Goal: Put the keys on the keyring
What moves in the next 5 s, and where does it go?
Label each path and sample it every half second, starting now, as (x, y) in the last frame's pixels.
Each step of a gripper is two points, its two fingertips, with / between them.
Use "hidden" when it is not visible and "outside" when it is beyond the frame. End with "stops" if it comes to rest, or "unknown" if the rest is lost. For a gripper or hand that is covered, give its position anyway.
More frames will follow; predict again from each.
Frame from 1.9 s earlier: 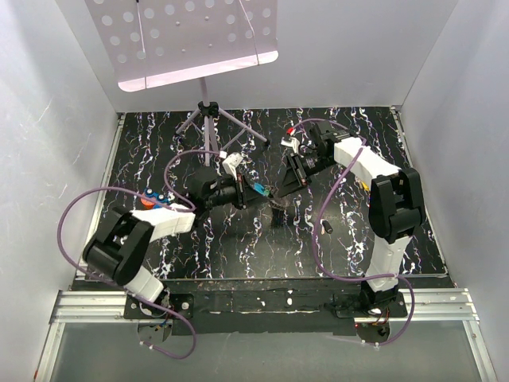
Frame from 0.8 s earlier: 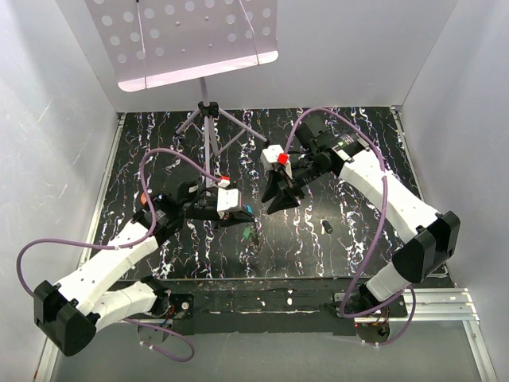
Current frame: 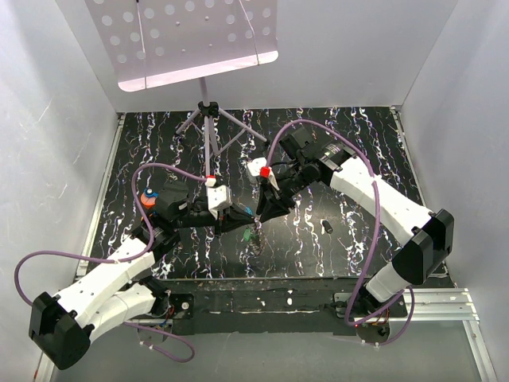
large metal keyring: (257, 238) (258, 237) (257, 236) (249, 237) (245, 240) (245, 238) (244, 237) (245, 237) (245, 236) (245, 236) (241, 237)
key with blue tag: (249, 212) (248, 209) (248, 209) (241, 212) (235, 216) (233, 214) (232, 211) stops
key with green tag: (247, 235) (247, 233) (247, 232) (240, 233) (235, 235) (232, 233) stops
robot's left gripper: (254, 219)/(255, 221) (254, 216)/(255, 218) (254, 215)/(254, 217) (246, 216)/(246, 218) (242, 225)/(242, 227) (241, 221)/(242, 223) (240, 217)/(241, 219) (240, 216)/(241, 219) (240, 217)/(241, 219) (240, 216)/(241, 219) (239, 212)/(240, 216)
robot's right gripper: (259, 221)/(256, 215) (257, 222)/(255, 218) (256, 218)/(255, 214) (271, 207)/(266, 195) (251, 215)/(247, 203) (245, 215)/(244, 210) (245, 218)/(244, 213) (243, 219)/(243, 216) (241, 220)/(241, 218) stops

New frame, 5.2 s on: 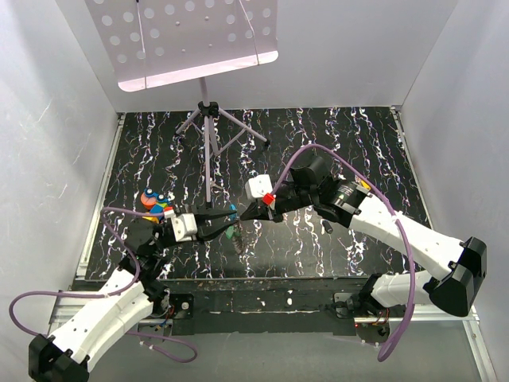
large metal keyring: (238, 238) (246, 236) (241, 239) (239, 239) (243, 240) (244, 240) (238, 228) (235, 224) stops
key with blue tag: (233, 209) (236, 212) (245, 213) (243, 213) (237, 214) (239, 214) (240, 202) (230, 194) (228, 193) (233, 193) (235, 195)
key with green tag: (230, 232) (239, 232) (244, 229) (240, 232) (236, 235) (239, 233) (239, 220) (228, 220) (230, 217) stops
robot's left gripper: (237, 211)/(239, 219) (233, 208)/(237, 222) (238, 215)/(239, 224) (241, 220)/(241, 223) (241, 221)/(241, 225) (241, 221)/(242, 223) (236, 206)/(237, 207) (232, 196)/(232, 198) stops
robot's right gripper: (240, 218)/(240, 218) (242, 220)/(242, 220) (242, 222)/(242, 222) (242, 223)/(242, 223) (243, 223)/(243, 223) (243, 223)/(243, 223) (247, 209)/(246, 193) (244, 205)/(242, 190) (241, 200)/(239, 194) (237, 201)/(236, 198) (234, 202)/(234, 202)

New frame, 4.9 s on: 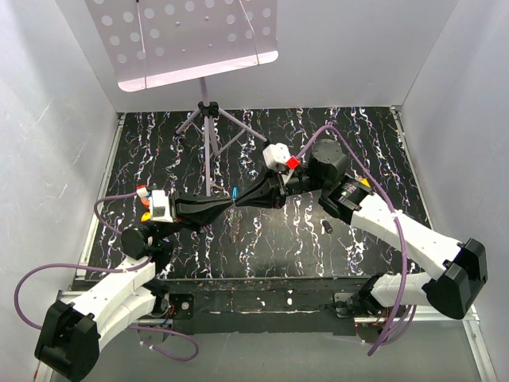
large metal keyring: (234, 223) (241, 233) (248, 236) (253, 236) (247, 236) stops
key with blue tag: (235, 193) (236, 204) (244, 210) (248, 210) (247, 209) stops
key with green tag: (232, 217) (234, 225) (241, 229) (247, 228) (242, 229) (244, 231) (248, 229) (247, 229) stops
robot's left gripper: (231, 197)/(232, 199) (225, 192)/(231, 216) (236, 201)/(239, 229) (242, 211)/(243, 226) (246, 211)/(248, 220) (248, 213)/(249, 219) stops
robot's right gripper: (234, 202)/(234, 202) (240, 211)/(240, 211) (250, 219)/(250, 219) (250, 218)/(250, 218) (249, 217)/(249, 217) (249, 217)/(249, 217) (249, 217)/(249, 217) (249, 217)/(249, 217) (249, 216)/(249, 216) (252, 219)/(248, 204) (256, 211)/(254, 194)

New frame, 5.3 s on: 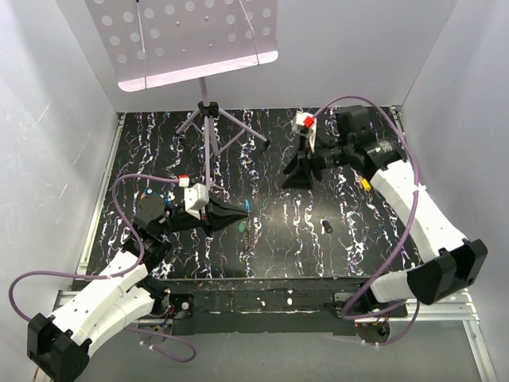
robot's right gripper: (280, 186)/(282, 173) (314, 212)/(320, 207) (322, 214)/(327, 214) (323, 211)/(327, 211) (323, 215)/(328, 216) stops

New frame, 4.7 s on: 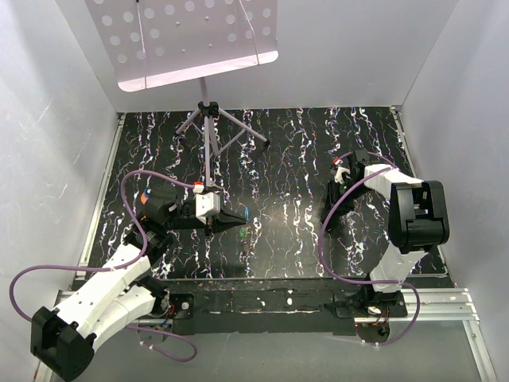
large metal keyring: (247, 239) (248, 239) (249, 239) (248, 239) (251, 226) (256, 214) (263, 226) stops
key with blue tag: (247, 213) (247, 213) (247, 213) (247, 213) (250, 197) (257, 181) (263, 197) (266, 203) (264, 198) stops
key with green tag: (243, 232) (243, 232) (244, 232) (244, 232) (247, 219) (253, 206) (261, 218) (262, 222) (261, 219) stops
key with black tag: (327, 227) (327, 227) (327, 227) (327, 227) (320, 189) (317, 205) (283, 215) (281, 219) (279, 220) (277, 215) (276, 213)
robot's left gripper: (246, 220)/(246, 222) (246, 219)/(246, 221) (246, 220)/(246, 221) (246, 220)/(246, 222) (250, 203)/(250, 205) (256, 188)/(256, 191) (261, 204)/(261, 206) (264, 210)/(264, 212) stops
robot's right gripper: (323, 217)/(325, 218) (322, 217)/(324, 218) (323, 218)/(324, 218) (323, 218)/(323, 218) (322, 182)/(322, 182) (313, 195)/(313, 195) (282, 210)/(282, 210) (279, 214)/(279, 214) (278, 216)/(278, 216) (275, 210)/(275, 210) (274, 208)/(274, 208)

